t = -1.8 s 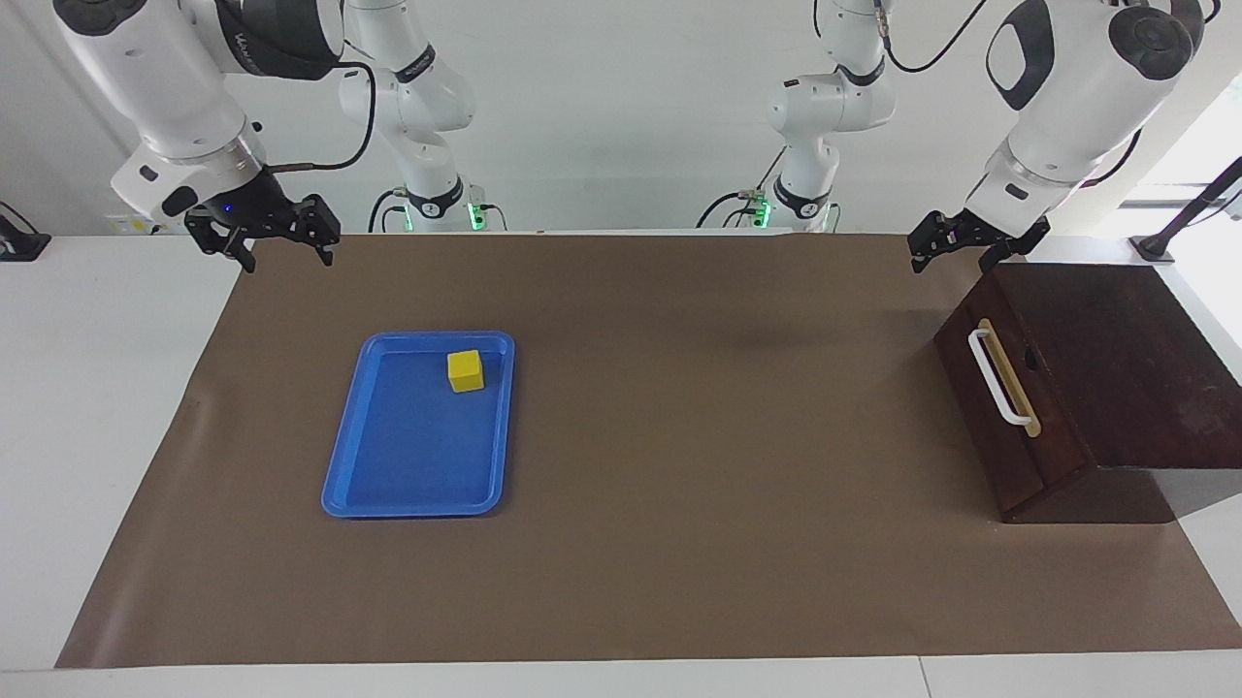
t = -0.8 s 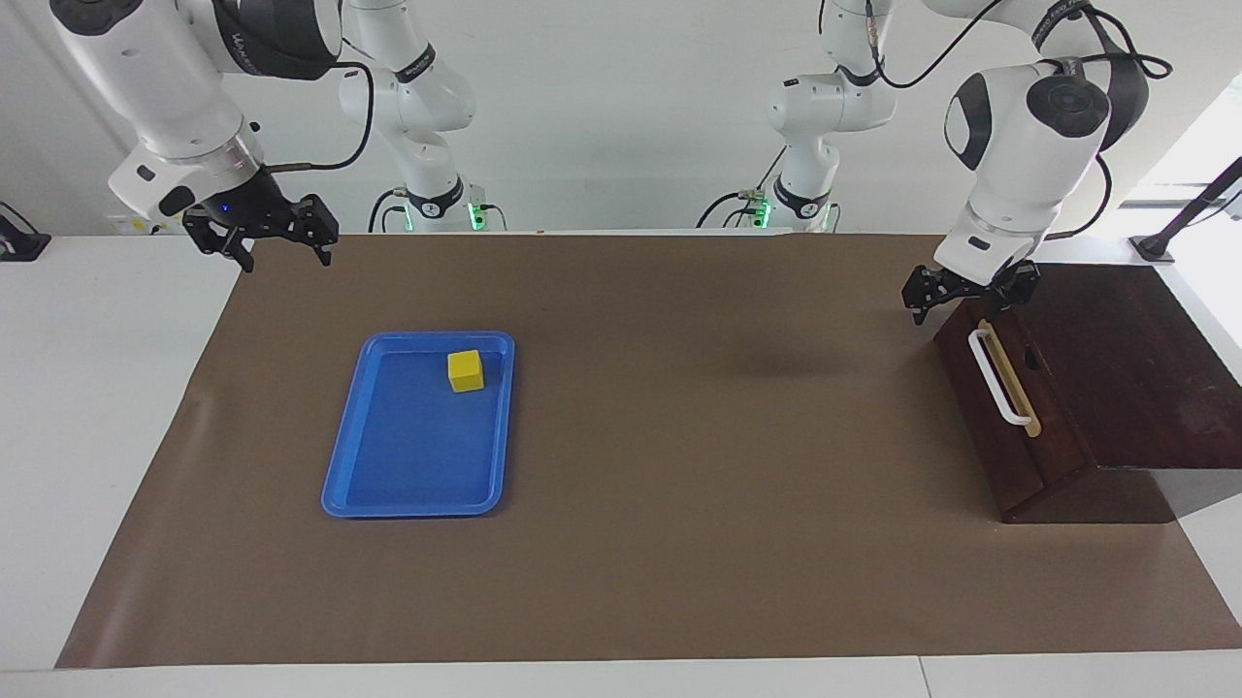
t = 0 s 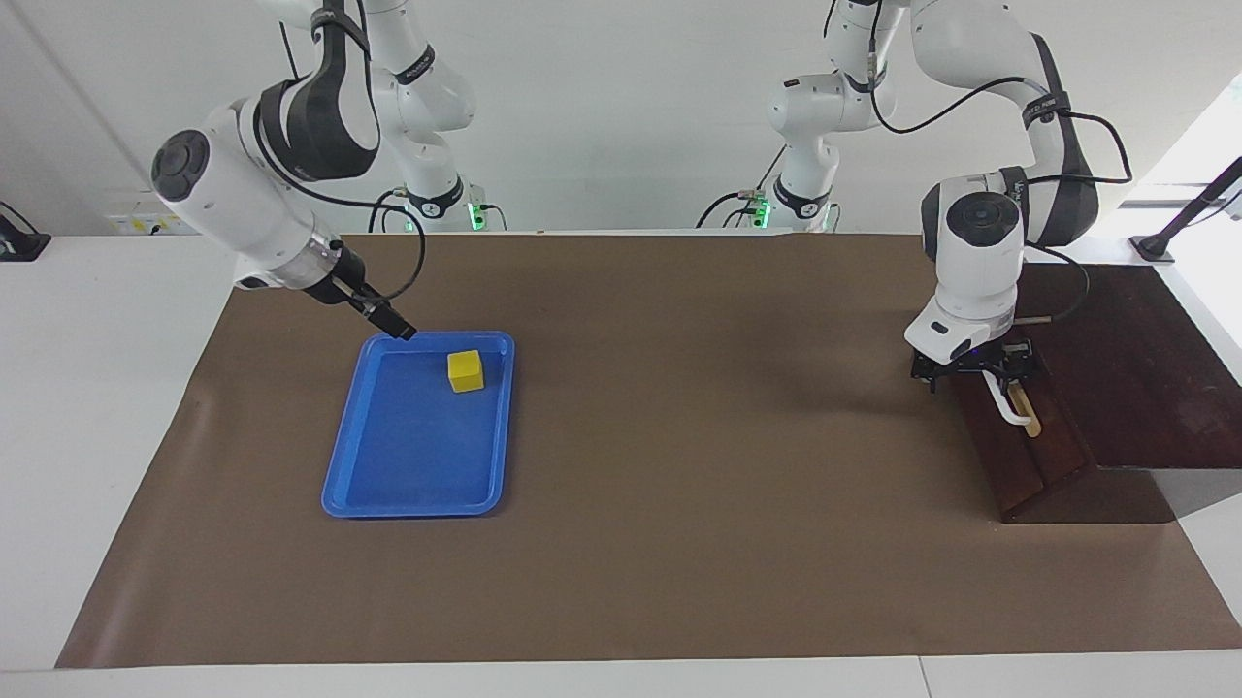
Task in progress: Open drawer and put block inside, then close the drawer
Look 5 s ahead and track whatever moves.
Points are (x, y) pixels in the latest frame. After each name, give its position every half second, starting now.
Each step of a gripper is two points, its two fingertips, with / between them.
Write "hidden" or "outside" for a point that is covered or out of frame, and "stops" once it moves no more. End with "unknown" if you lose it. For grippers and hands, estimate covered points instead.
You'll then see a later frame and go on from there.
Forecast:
yellow block: (466, 370) (466, 370) (466, 370) (466, 370) (466, 370) (466, 370) (466, 370) (466, 365) (474, 376) (556, 362) (643, 343)
wooden drawer with white handle: (1081, 388) (1081, 388) (1056, 388) (1004, 388) (978, 388) stops
robot's left gripper: (938, 388)/(1003, 388) (944, 391)/(1010, 391) (907, 400)/(970, 398) (833, 394)/(893, 390) (828, 375)/(888, 367) (817, 310)/(873, 291) (787, 294)/(818, 255) (800, 309)/(809, 262) (794, 324)/(794, 276) (777, 343)/(766, 295) (725, 370)/(707, 324)
robot's right gripper: (379, 304)/(411, 335) (444, 334)/(452, 378) (453, 351)/(459, 397) (453, 350)/(462, 395) (446, 347)/(455, 391) (448, 344)/(458, 387) (451, 343)/(461, 385) (458, 354)/(464, 379) (454, 364)/(459, 389) (543, 349)/(549, 377) (641, 327)/(649, 354)

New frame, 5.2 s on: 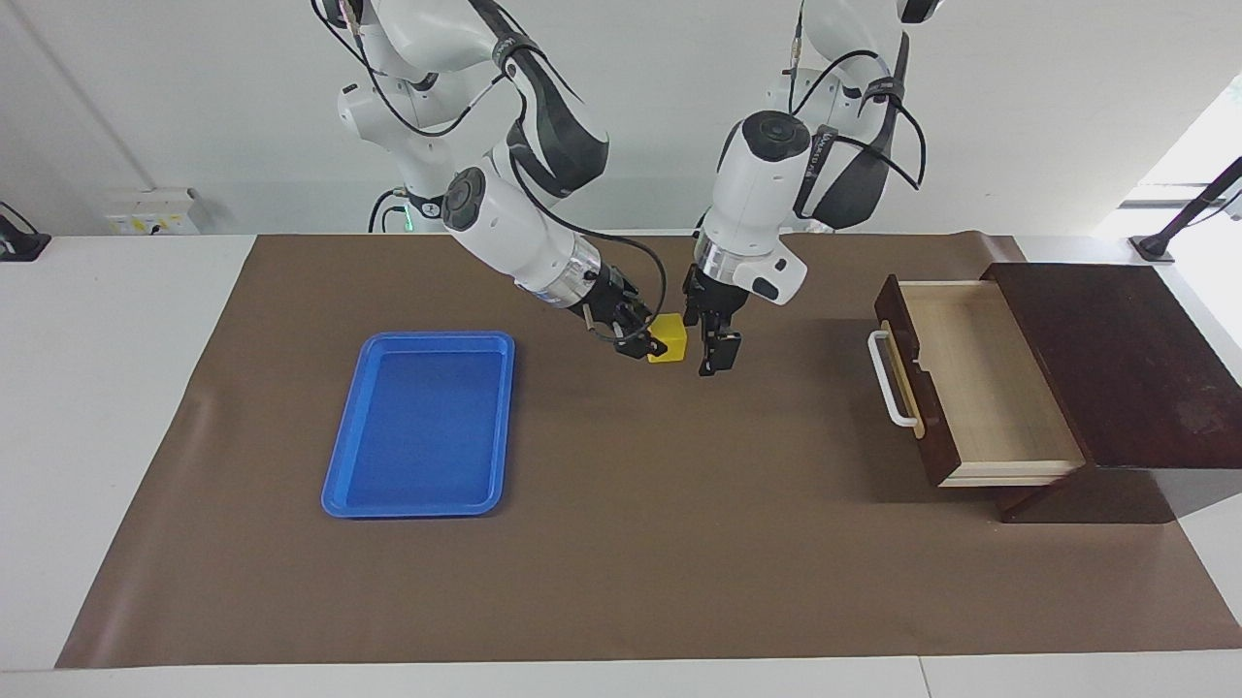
yellow block: (666, 337) (663, 340) (662, 340) (666, 339) (703, 335) (898, 325) (967, 347) (957, 353) (959, 353) (963, 353) hidden
wooden drawer with white handle: (978, 388) (978, 388) (978, 388) (978, 388) (978, 388) (978, 388) (978, 388) (978, 388) (978, 388) (988, 388) (1064, 388)
robot's left gripper: (708, 374)/(691, 328) (686, 370)/(672, 325) (677, 363)/(668, 335) (676, 362)/(669, 336) (710, 360)/(700, 333) (942, 345)/(927, 315) (990, 369)/(979, 340) (982, 371)/(967, 330) (906, 375)/(890, 325) (917, 380)/(899, 331) (1007, 375)/(992, 326)
robot's right gripper: (654, 324)/(661, 351) (653, 326)/(660, 352) (652, 326)/(659, 353) (651, 326)/(658, 354) (635, 319)/(644, 366) (523, 326)/(542, 368) (383, 312)/(432, 329) (271, 279)/(341, 274) (252, 251)/(322, 247) (245, 255)/(315, 252) (240, 261)/(311, 259)

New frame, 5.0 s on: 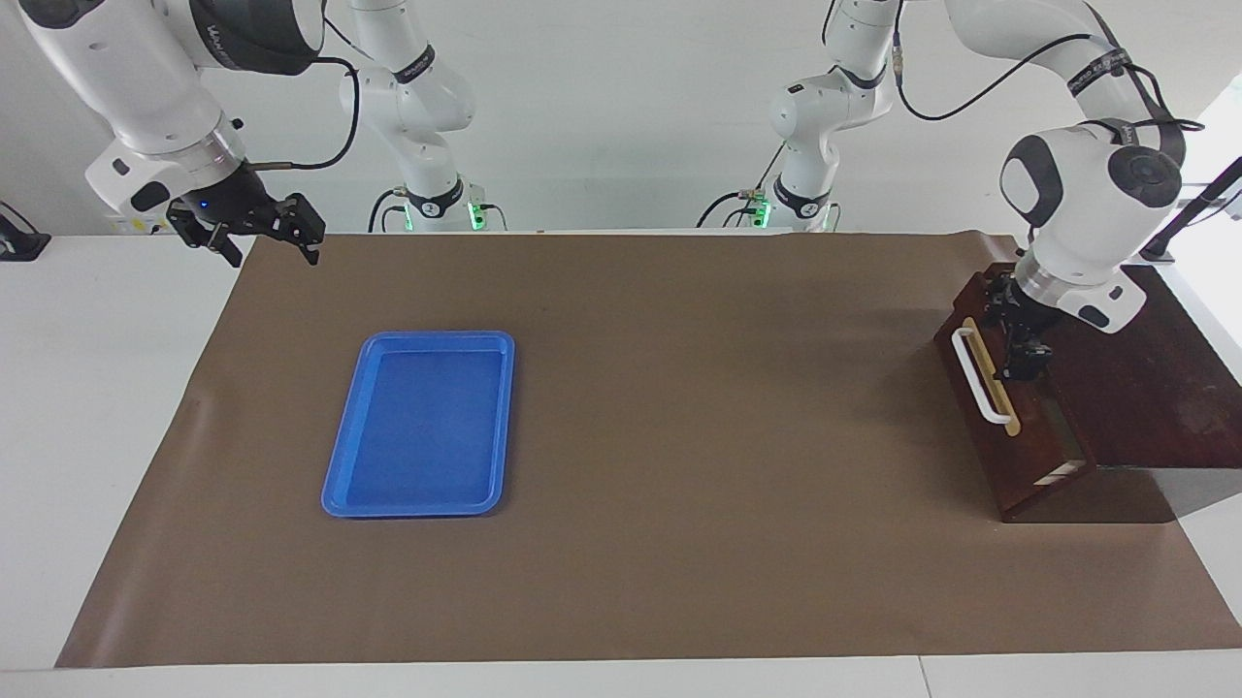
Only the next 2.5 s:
robot's left gripper: (1002, 376)/(987, 327) (1011, 374)/(999, 326) (959, 322)/(971, 278) (897, 285)/(946, 262) stops

